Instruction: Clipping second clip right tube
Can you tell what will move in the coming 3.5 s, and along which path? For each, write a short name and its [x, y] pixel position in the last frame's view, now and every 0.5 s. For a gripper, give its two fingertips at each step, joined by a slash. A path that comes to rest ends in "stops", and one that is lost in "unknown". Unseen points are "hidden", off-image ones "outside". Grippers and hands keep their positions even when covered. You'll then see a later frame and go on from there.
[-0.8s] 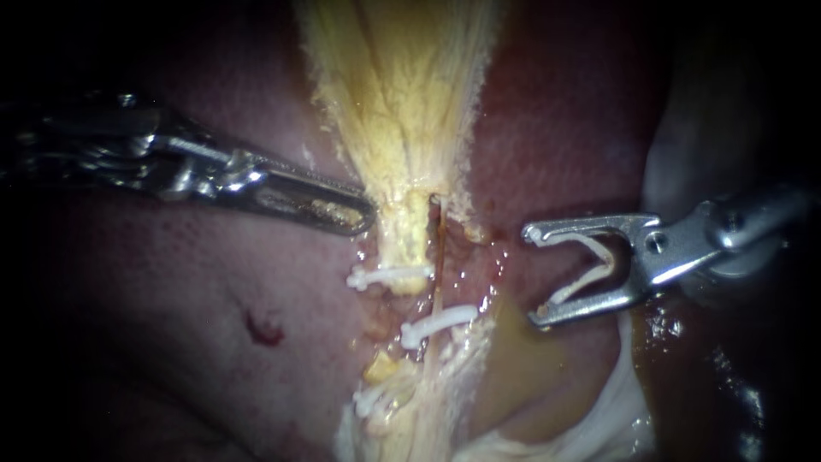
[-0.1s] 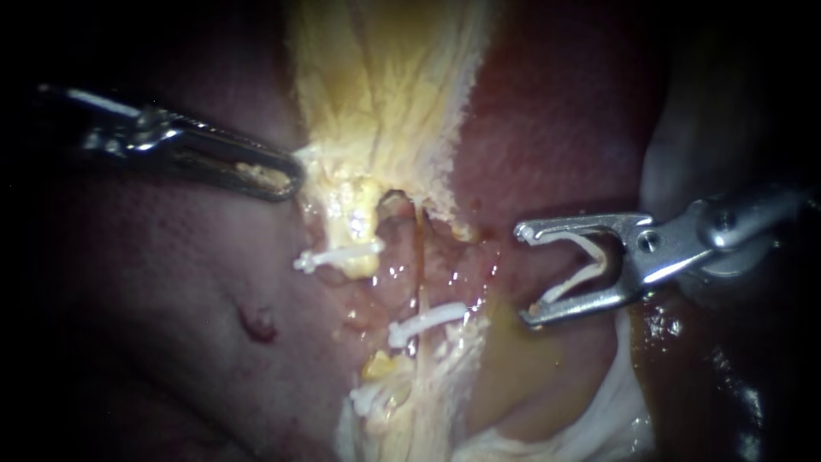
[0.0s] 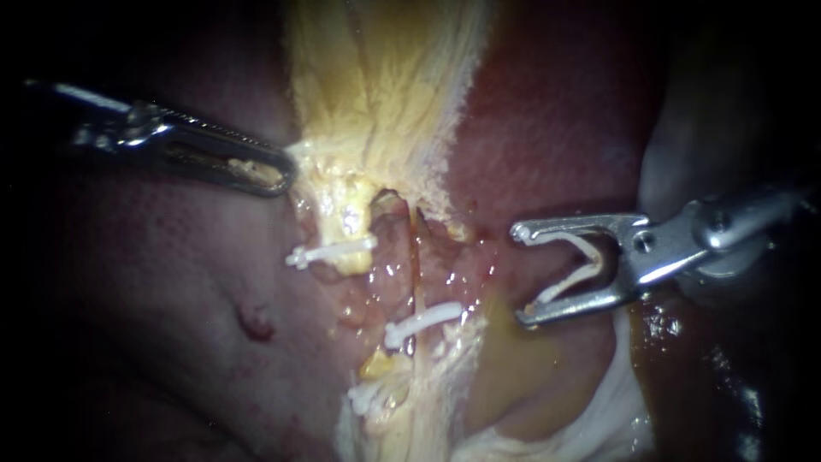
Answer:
white surgical clip: [570, 272] [520, 286] [476, 294] [449, 295] [428, 317] [428, 327] [428, 338] [428, 344]
thin reddish tube: [417, 269] [418, 269] [418, 269] [418, 269] [416, 273] [421, 277] [426, 280] [430, 282]
closed white surgical clip: [423, 322] [423, 322] [423, 322] [422, 323] [417, 331] [419, 340] [422, 350] [423, 355]
right gripper: [514, 231]/[520, 318] [472, 252]/[473, 330] [435, 264]/[434, 332] [422, 271]/[405, 335] [386, 298]/[393, 361] [383, 318]/[390, 366] [380, 338]/[387, 371] [378, 350]/[385, 375]

